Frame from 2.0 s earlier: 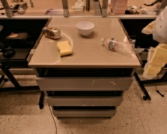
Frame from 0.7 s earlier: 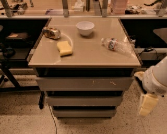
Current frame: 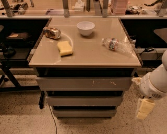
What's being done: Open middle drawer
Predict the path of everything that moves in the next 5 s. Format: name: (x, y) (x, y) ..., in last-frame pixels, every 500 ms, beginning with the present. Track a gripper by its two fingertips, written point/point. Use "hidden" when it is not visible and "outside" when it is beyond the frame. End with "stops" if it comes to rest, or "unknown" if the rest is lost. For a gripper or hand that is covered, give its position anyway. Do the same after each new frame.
robot gripper with yellow fingers: (132, 80)/(139, 119) (126, 93)/(132, 127) (119, 97)/(124, 128) (116, 98)/(120, 129) (114, 99)/(117, 129) (111, 97)/(113, 125) (108, 92)/(109, 120) (108, 91)/(107, 117) (108, 91)/(106, 115) (106, 91)/(105, 115) (106, 91)/(104, 113)

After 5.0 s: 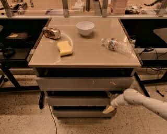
grey drawer: (84, 99) (84, 101) (84, 102) (84, 102) (84, 102) (84, 103) (84, 104) (83, 107) stops
robot gripper with yellow fingers: (106, 91)/(104, 113) (105, 95)/(103, 108) (105, 99)/(104, 107) (105, 98)/(105, 110) (108, 94)/(107, 119) (109, 99)/(107, 117) (109, 103)/(108, 112) (109, 109)/(109, 117) (109, 109)/(109, 117) (109, 110)/(109, 119) (112, 112)/(111, 123)

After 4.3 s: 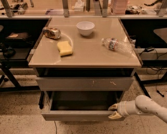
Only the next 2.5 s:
grey drawer: (83, 107) (83, 108) (83, 109) (83, 110) (83, 112) (83, 114)
robot gripper with yellow fingers: (109, 109)/(109, 117) (111, 111)/(110, 122) (113, 113)/(112, 126) (115, 116)/(113, 130) (115, 121)/(114, 132) (115, 125)/(114, 133)

